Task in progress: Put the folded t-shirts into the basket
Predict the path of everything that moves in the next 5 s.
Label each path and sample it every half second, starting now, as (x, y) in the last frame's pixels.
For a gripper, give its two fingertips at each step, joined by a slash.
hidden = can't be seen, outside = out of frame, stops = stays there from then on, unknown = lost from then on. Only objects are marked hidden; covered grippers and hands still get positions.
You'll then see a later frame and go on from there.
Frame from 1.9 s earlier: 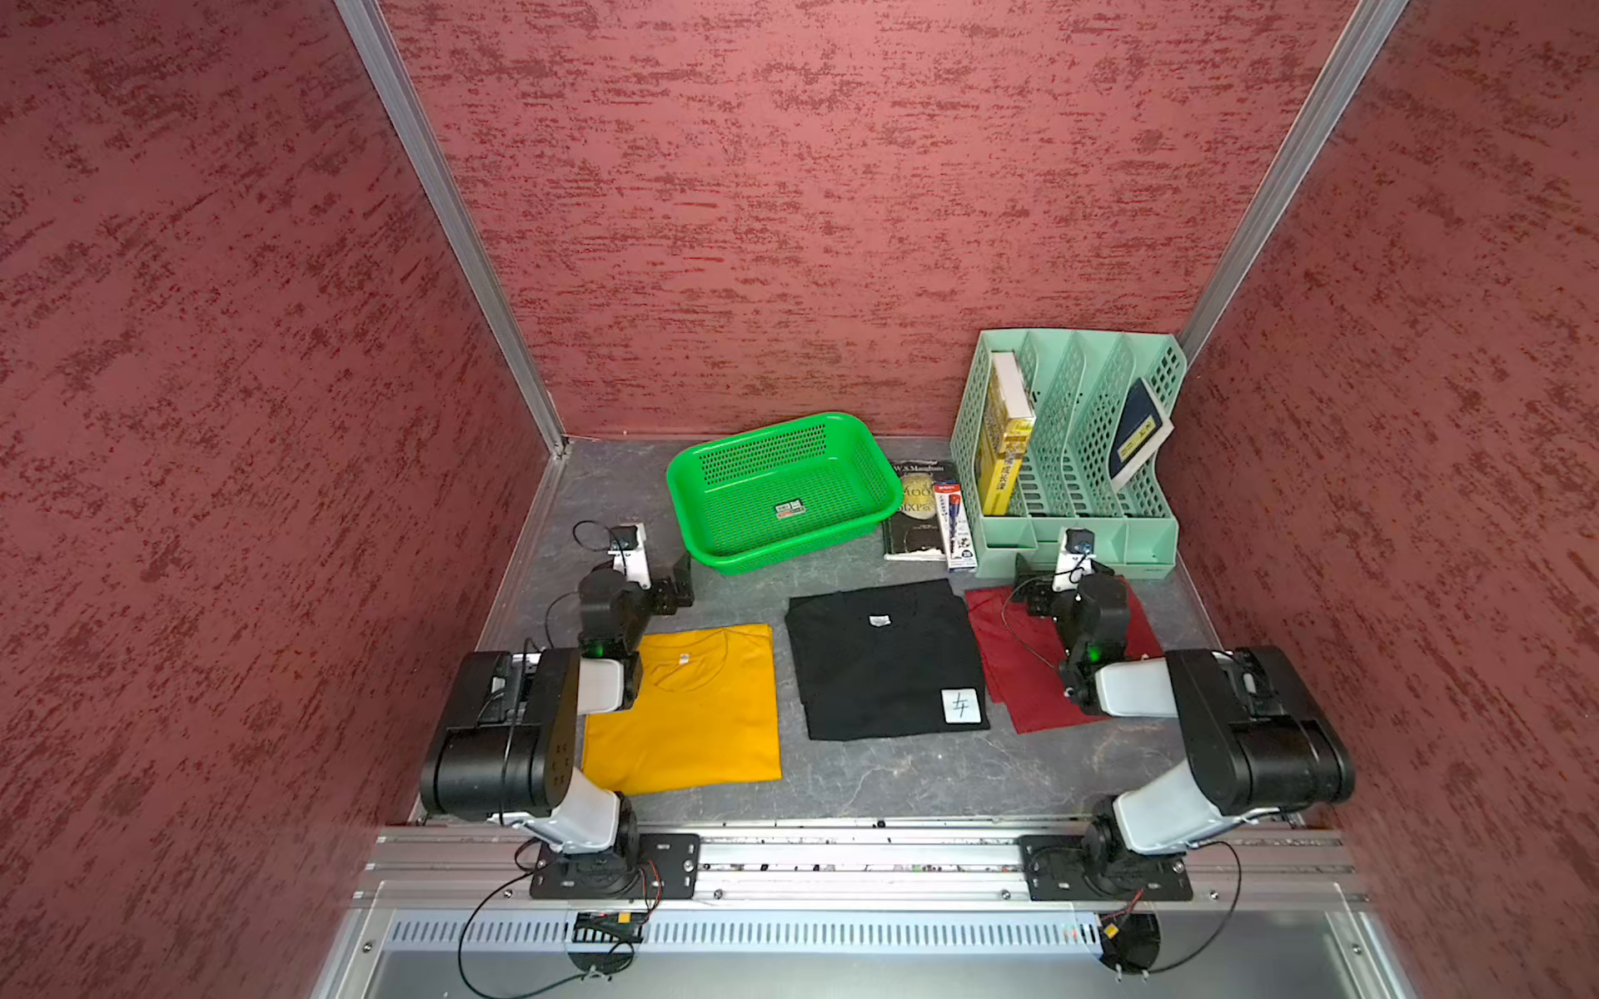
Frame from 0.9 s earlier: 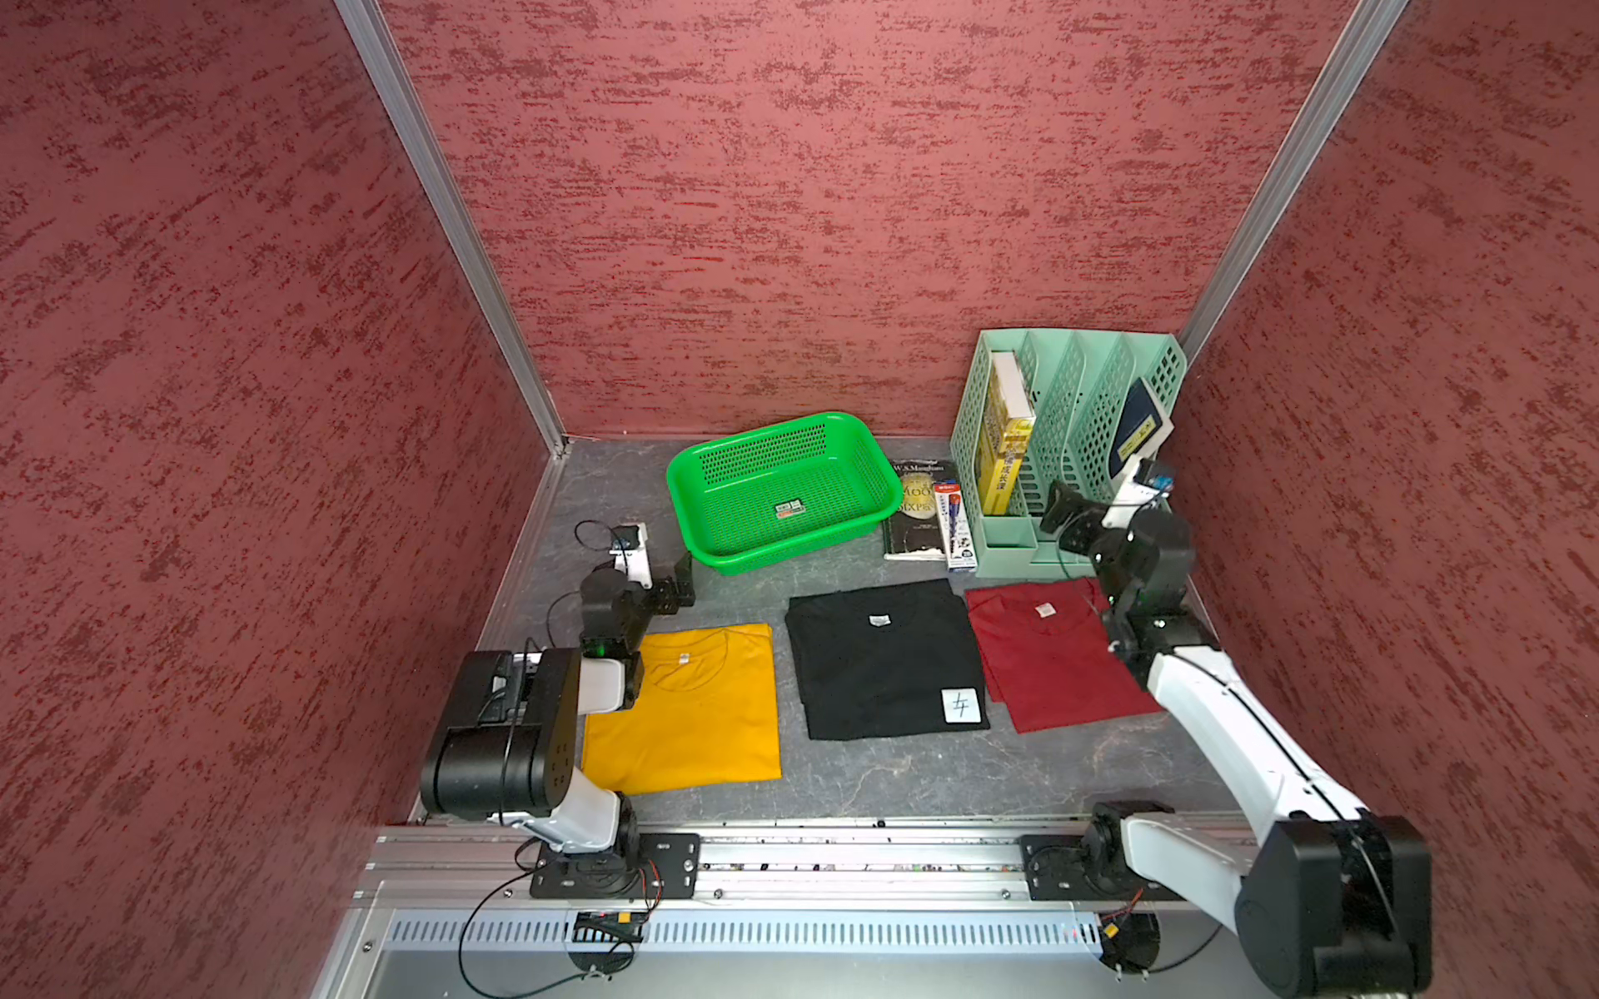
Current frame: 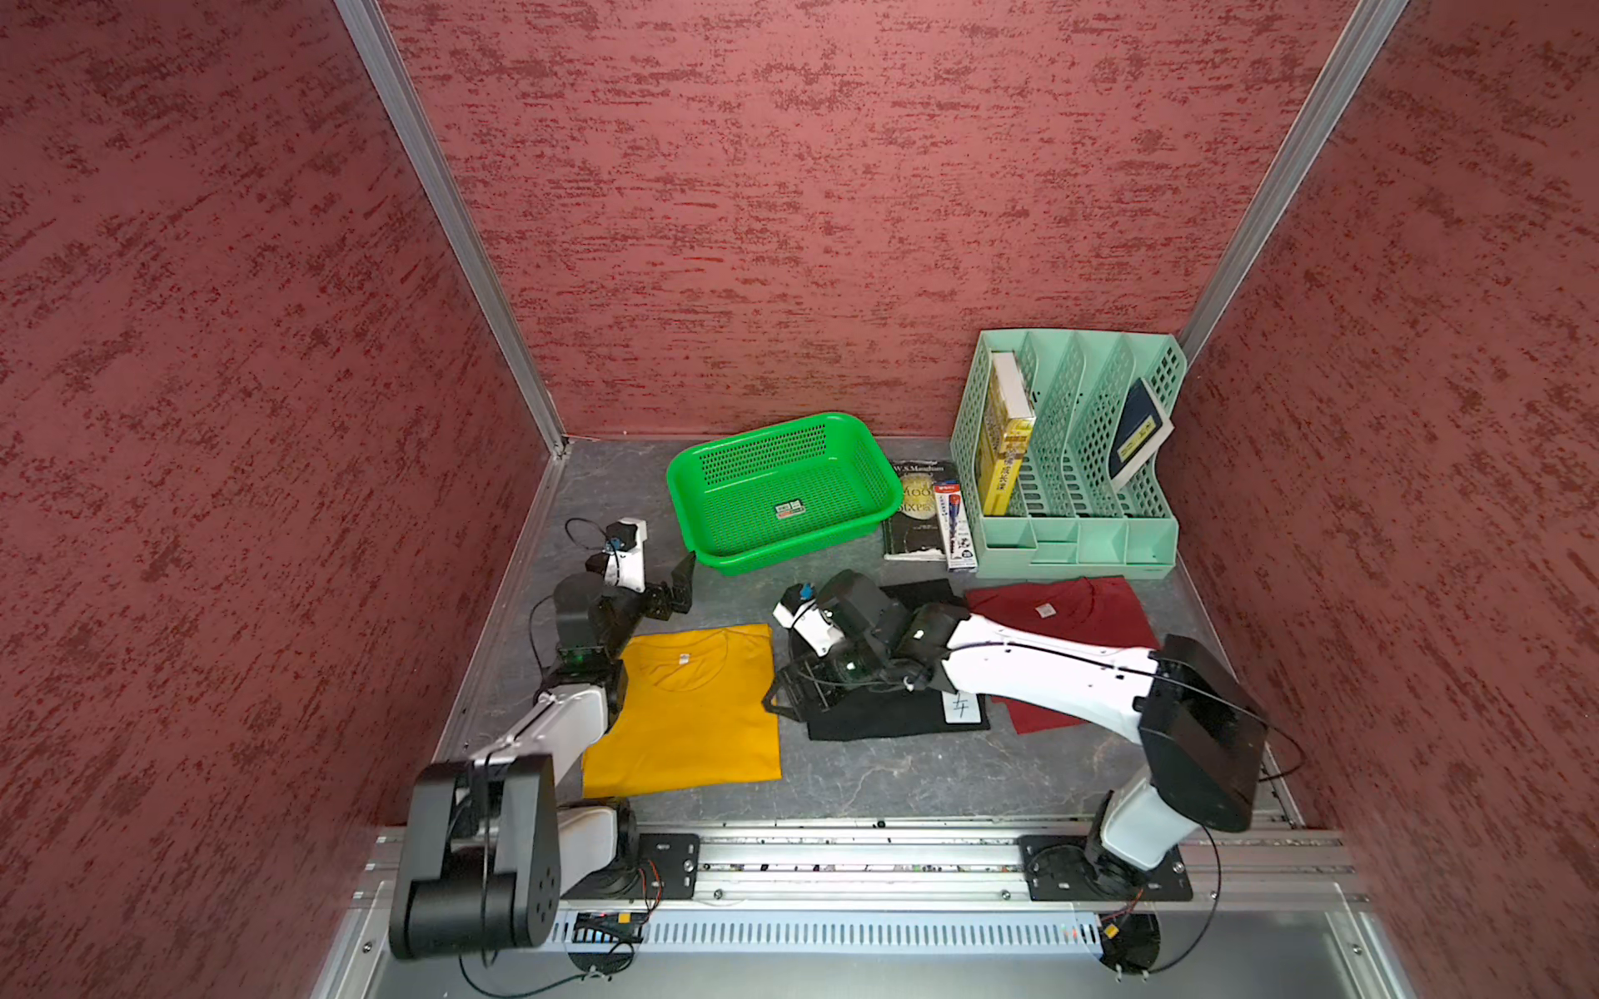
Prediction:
yellow folded t-shirt: (685, 709) (685, 709) (676, 714) (675, 714) (698, 727) (710, 735) (712, 737) (712, 737) (712, 722) stops
robot's left gripper: (632, 543)/(691, 553) (608, 594)/(661, 616) (607, 625)/(653, 655) (598, 628)/(639, 665) (617, 632)/(642, 679) (628, 663)/(644, 703) (627, 680)/(643, 719) (638, 690)/(639, 693) (657, 656)/(657, 660) stops
robot's right gripper: (764, 706)/(806, 679) (745, 714)/(788, 699) (736, 759)/(771, 745) (663, 789)/(694, 770) (714, 803)/(746, 788) (729, 759)/(773, 734) (737, 669)/(783, 653) (734, 637)/(779, 632) (733, 640)/(769, 614) (767, 648)/(788, 616) (755, 651)/(761, 633)

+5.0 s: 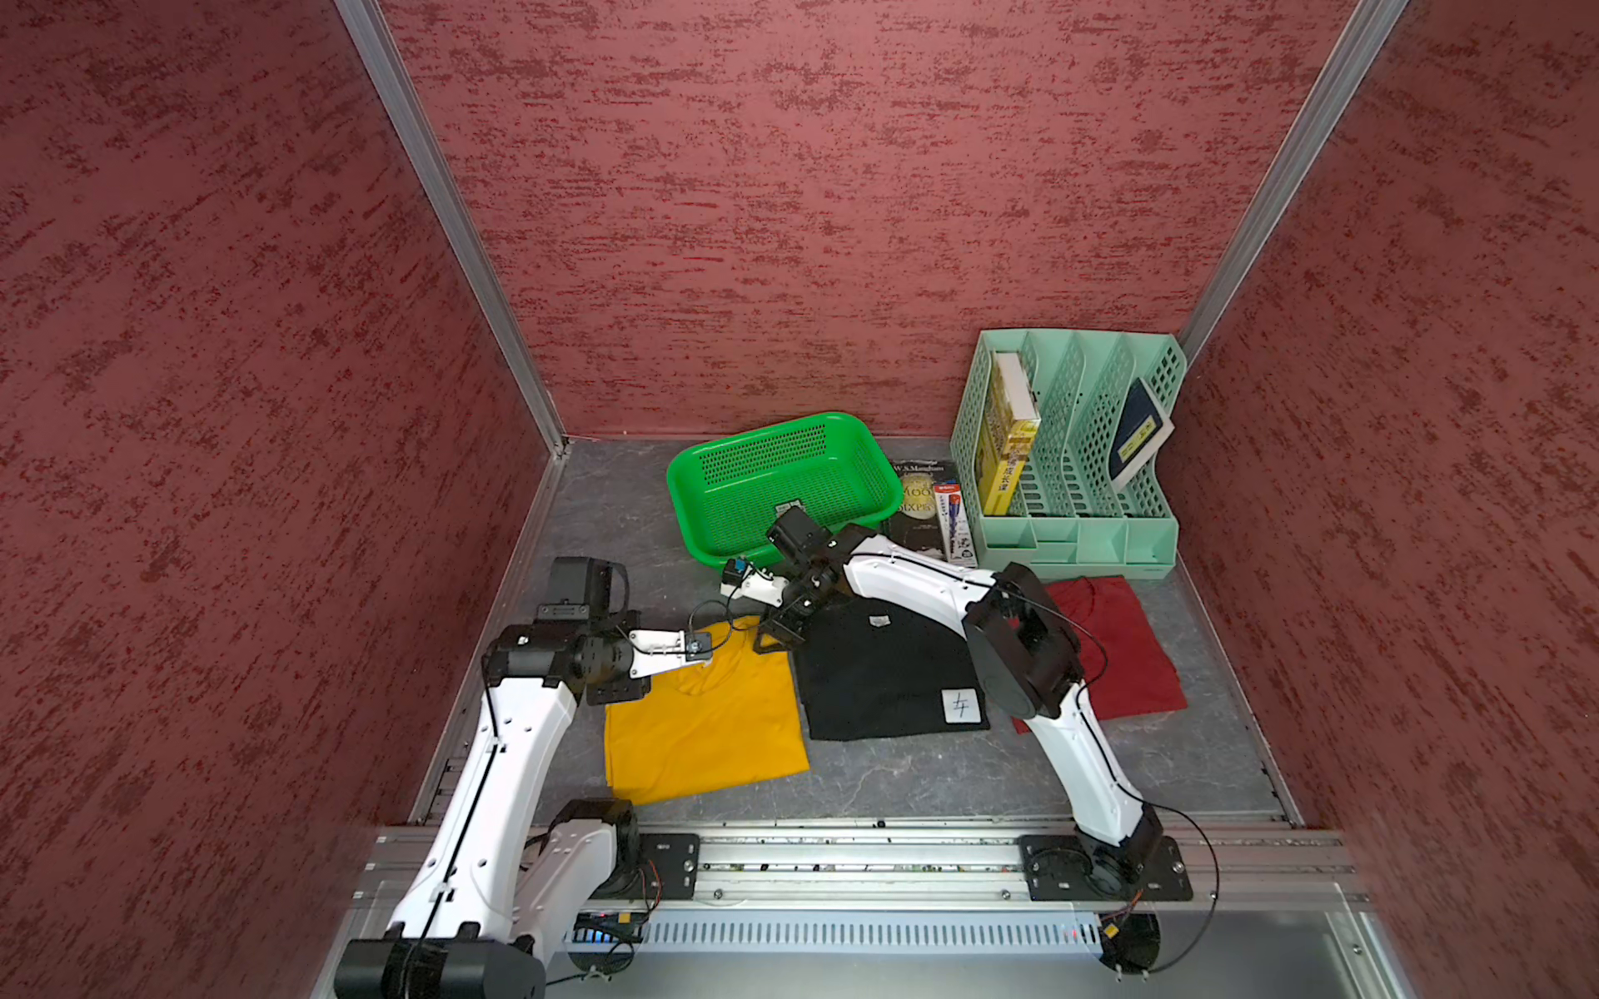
yellow folded t-shirt: (705, 714) (687, 697) (769, 612) (817, 530) (792, 534) (754, 572) (712, 654) (717, 629) (720, 627) (704, 623) (698, 621)
green plastic basket: (784, 492) (784, 492) (784, 492) (784, 492) (784, 492) (759, 508) (696, 586) stops
robot's left gripper: (648, 655)/(648, 659) (635, 640)/(636, 645) (676, 599)/(677, 604) (734, 533)/(735, 537) (713, 516)/(714, 519) (680, 567)/(681, 569) (631, 657)/(633, 660) (625, 639)/(627, 643) (623, 627)/(625, 630) (613, 615)/(615, 617) (615, 612)/(617, 614)
robot's right gripper: (756, 652)/(763, 630) (759, 645)/(759, 642) (811, 567)/(813, 564) (863, 462)/(865, 459) (833, 460)/(835, 458) (804, 513)/(805, 511) (765, 593)/(767, 591) (782, 567)/(784, 564) (753, 537)/(755, 534) (742, 546)/(743, 544) (737, 551)/(738, 549)

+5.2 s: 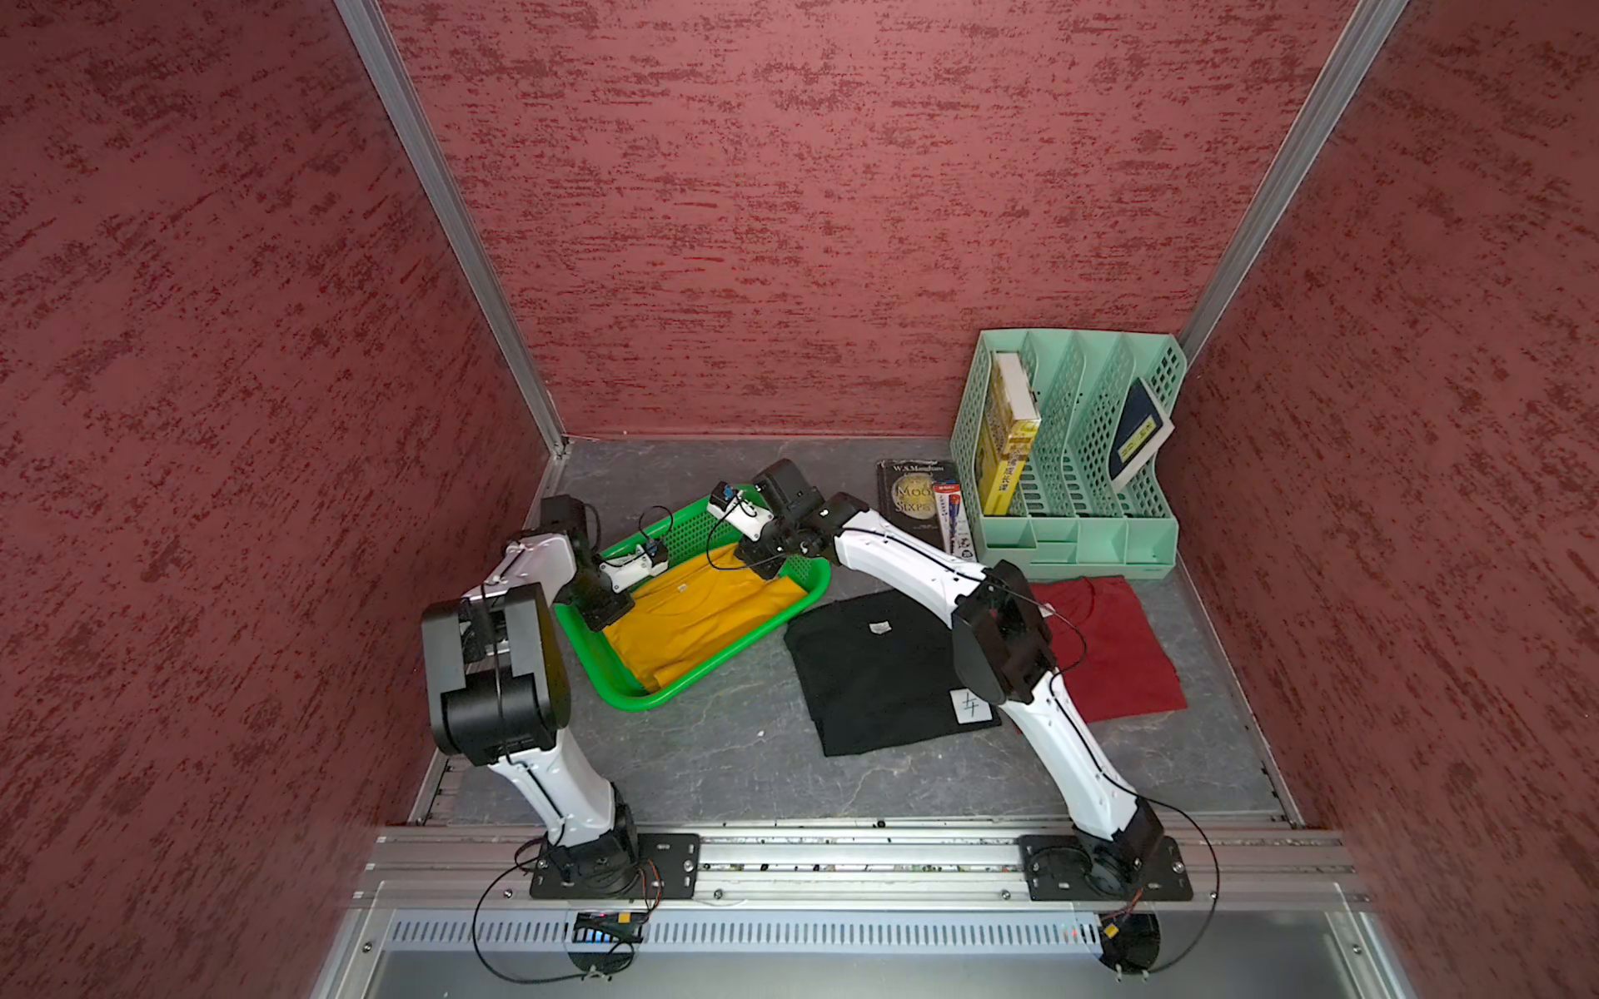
black folded t-shirt: (892, 669) (892, 669) (892, 669) (892, 669) (892, 669) (892, 669) (890, 670) (888, 682) (905, 722) stops
robot's left gripper: (619, 609)/(621, 611) (616, 581)/(630, 599) (624, 538)/(645, 564) (670, 612)/(687, 634) (671, 655)/(684, 672) (687, 647)/(697, 667) (756, 641)/(761, 678) (781, 658)/(786, 694) (794, 658)/(801, 695) (811, 671)/(821, 706) (819, 697)/(821, 703)
robot's right gripper: (741, 550)/(743, 547) (747, 537)/(758, 526) (744, 530)/(760, 520) (768, 566)/(783, 563) (773, 595)/(775, 594) (778, 590)/(789, 587) (859, 646)/(870, 646) (832, 712)/(841, 715) (875, 767)/(887, 769) (931, 713)/(964, 715) (968, 653)/(1035, 676)

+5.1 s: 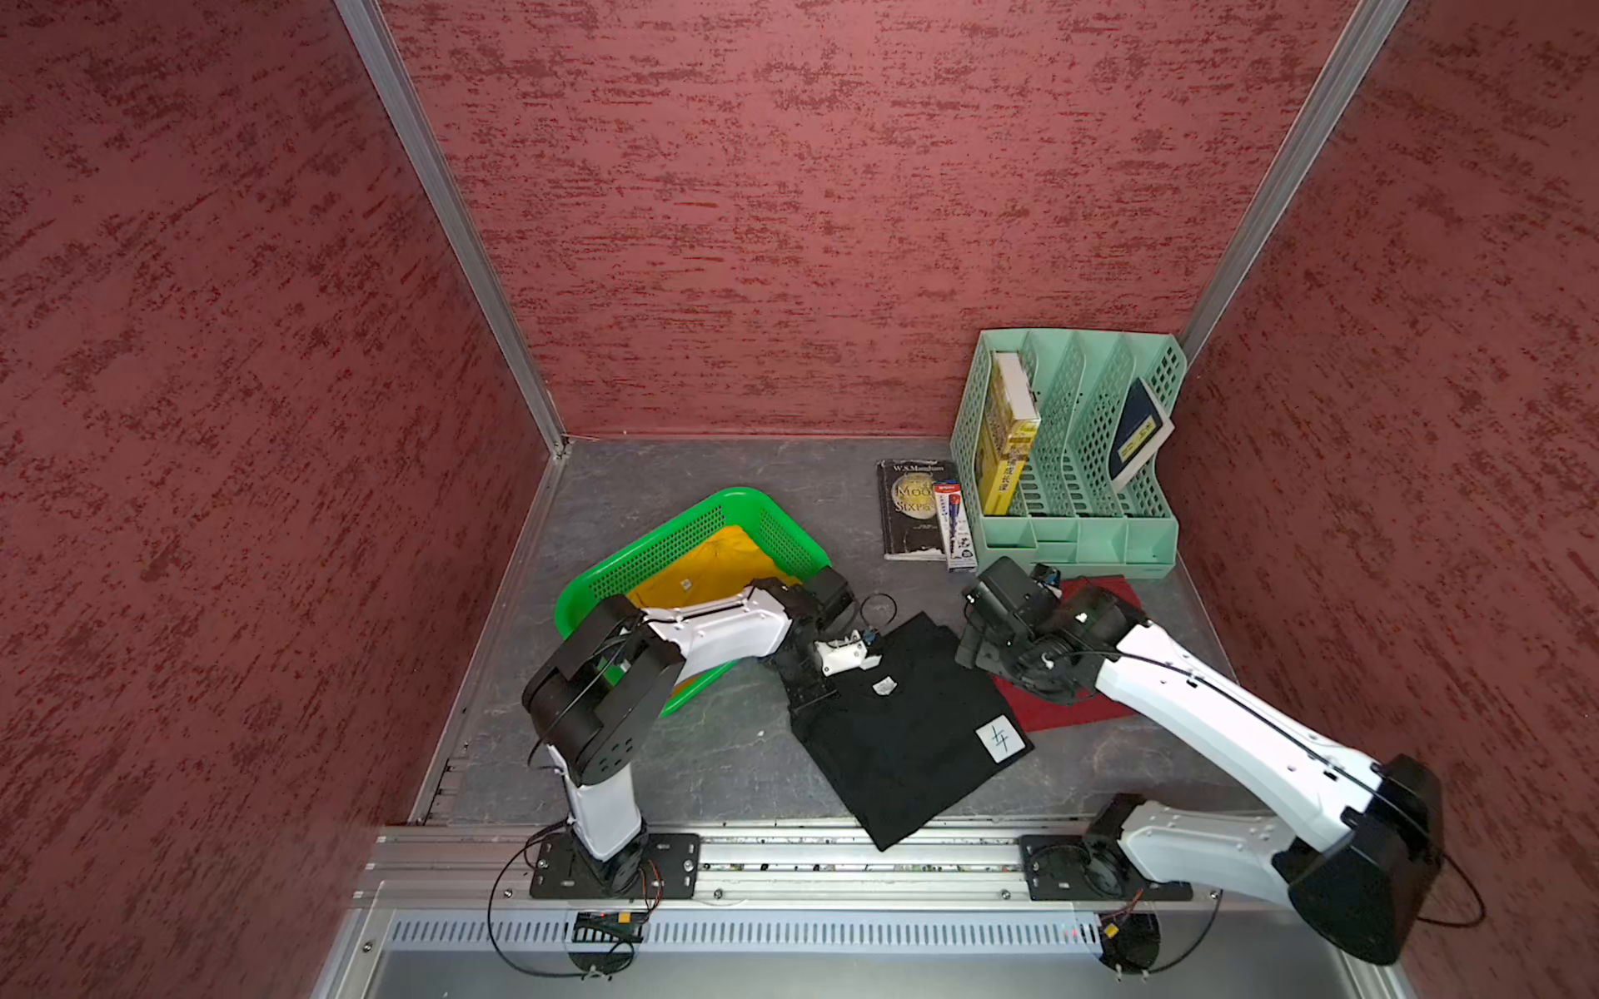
black folded t-shirt: (907, 727) (908, 734) (912, 739) (906, 734) (867, 715) (799, 691) (721, 665) (699, 646) (712, 634) (702, 619) (702, 613)
robot's left gripper: (820, 702)/(821, 703) (827, 701)/(828, 704) (828, 705)/(828, 708) (827, 701)/(827, 704) (802, 672)/(803, 676) (743, 672)/(743, 676) (654, 656)/(656, 659) (610, 610)/(613, 612) (629, 619)/(631, 621) (624, 603)/(626, 605) (624, 592)/(626, 594)
robot's right gripper: (970, 649)/(1037, 675) (919, 620)/(973, 652) (881, 615)/(925, 641) (898, 640)/(904, 643) (896, 600)/(899, 602) (862, 599)/(864, 601) (773, 562)/(775, 564) (733, 534)/(735, 536) stops

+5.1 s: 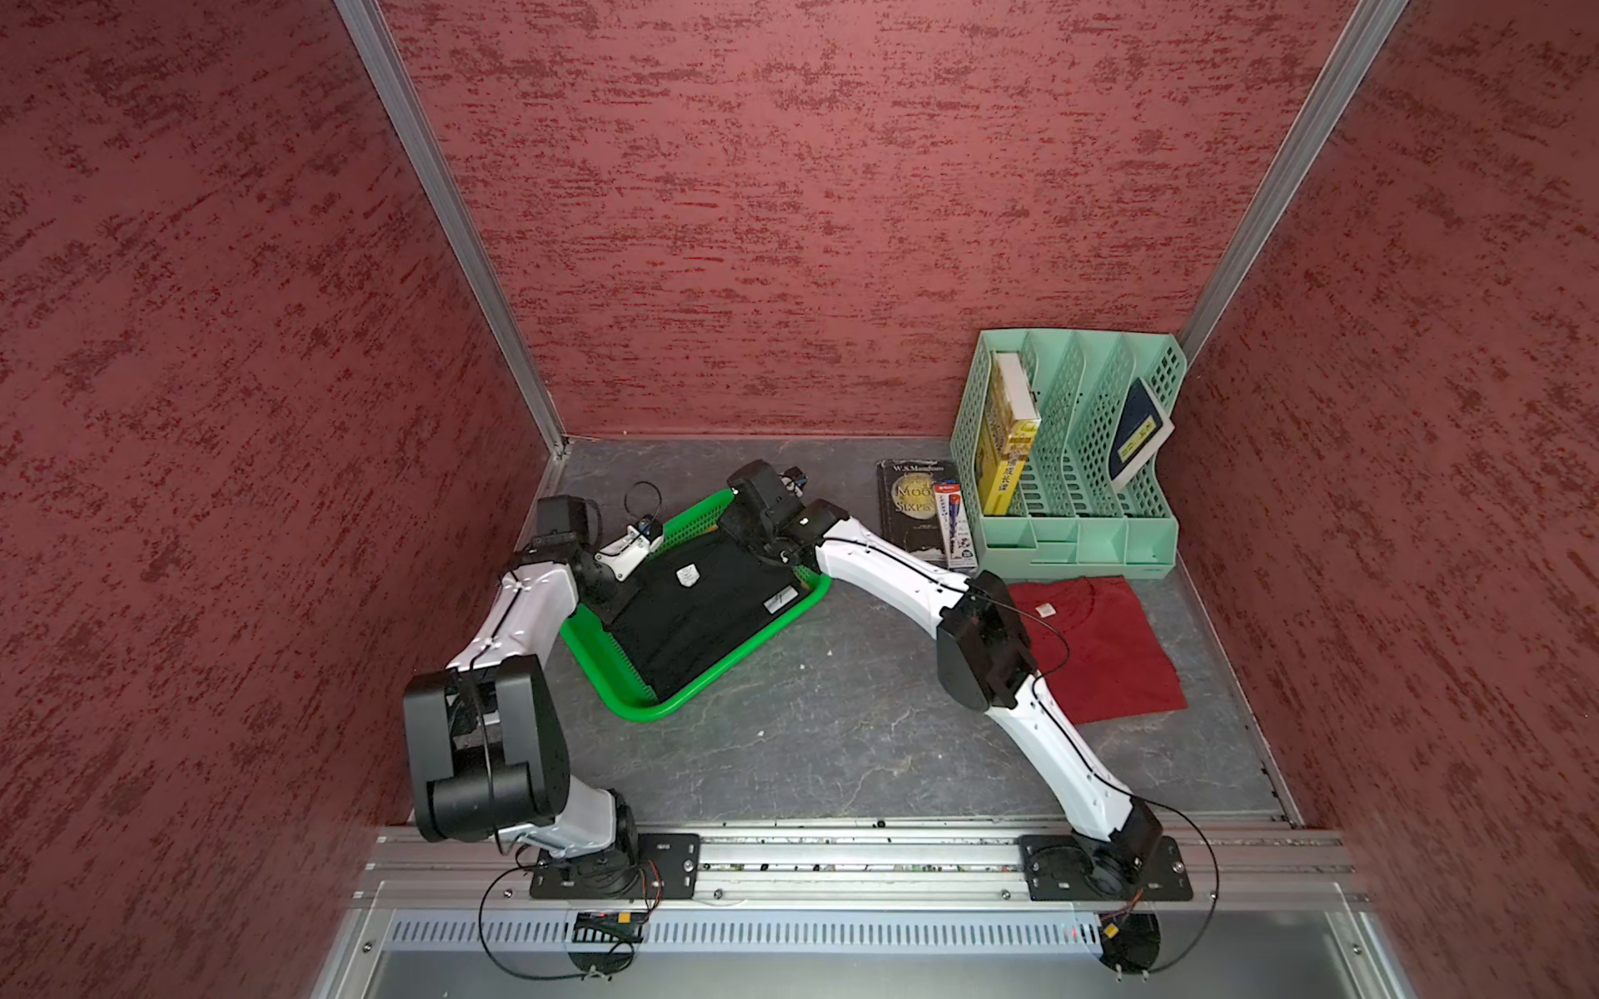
red folded t-shirt: (1072, 652) (1072, 652) (1072, 652) (1072, 652) (1072, 652) (1065, 656) (1043, 670) (1033, 677) (988, 696) (952, 712) (954, 712)
robot's left gripper: (623, 587)/(626, 589) (622, 595)/(635, 606) (609, 525)/(662, 564) (711, 576)/(743, 616) (761, 587)/(782, 625) (784, 603)/(799, 657) (805, 630)/(814, 684) (797, 642)/(806, 697) (807, 664)/(817, 716) (861, 711)/(869, 768) (857, 696)/(881, 747)
robot's right gripper: (734, 518)/(736, 520) (725, 500)/(739, 515) (741, 497)/(762, 509) (787, 570)/(809, 573) (909, 609)/(939, 618) (966, 663)/(985, 671) (931, 707)/(949, 714) (942, 662)/(960, 669) (880, 744)/(897, 747) (934, 671)/(963, 687) (1046, 668)/(1075, 694)

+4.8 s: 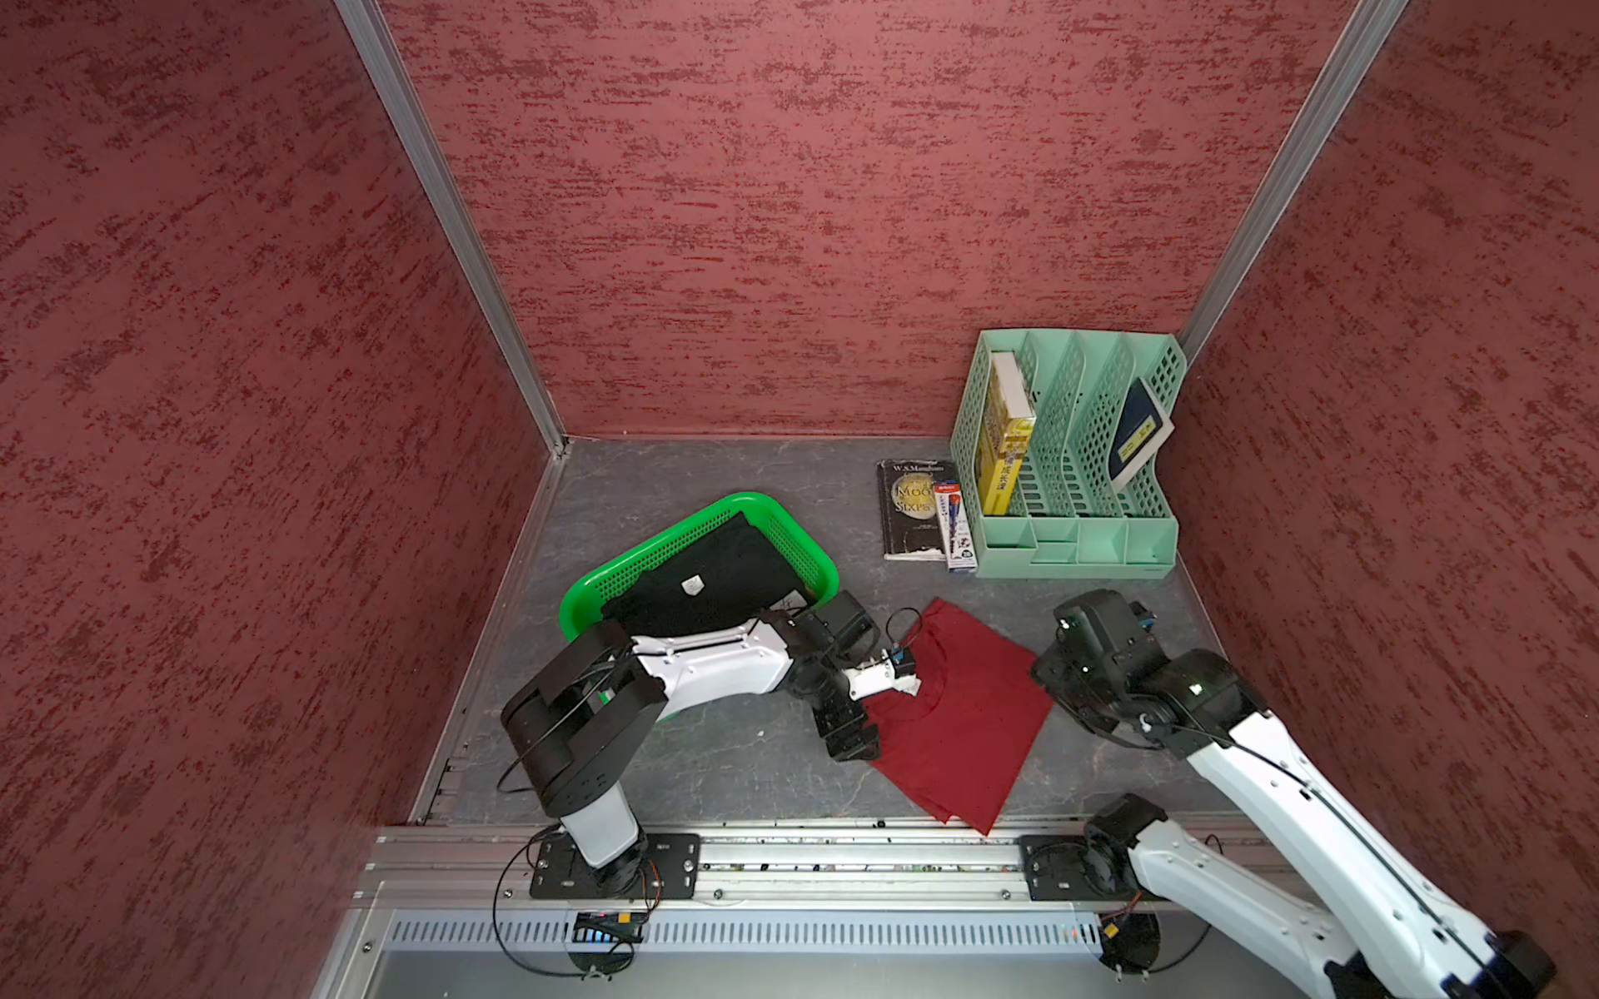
red folded t-shirt: (954, 712) (954, 712) (953, 712) (951, 712) (947, 712) (936, 714) (910, 711) (882, 707) (891, 712) (927, 732) (1019, 762)
robot's left gripper: (857, 702)/(876, 756) (854, 701)/(886, 745) (857, 700)/(885, 728) (862, 705)/(864, 707) (872, 698)/(874, 701) (871, 697)/(872, 700) (841, 668)/(843, 671) (818, 679)/(818, 682) (811, 674)/(812, 677) (871, 721)/(872, 724) (973, 748)/(973, 751)
robot's right gripper: (1034, 664)/(1062, 690) (1030, 656)/(1060, 680) (998, 636)/(1029, 659) (934, 615)/(973, 639) (907, 603)/(945, 626) (898, 616)/(923, 628) (907, 618)/(909, 620) (900, 607)/(902, 608) (900, 609)/(902, 610) (986, 659)/(988, 661) (1094, 663)/(1096, 665)

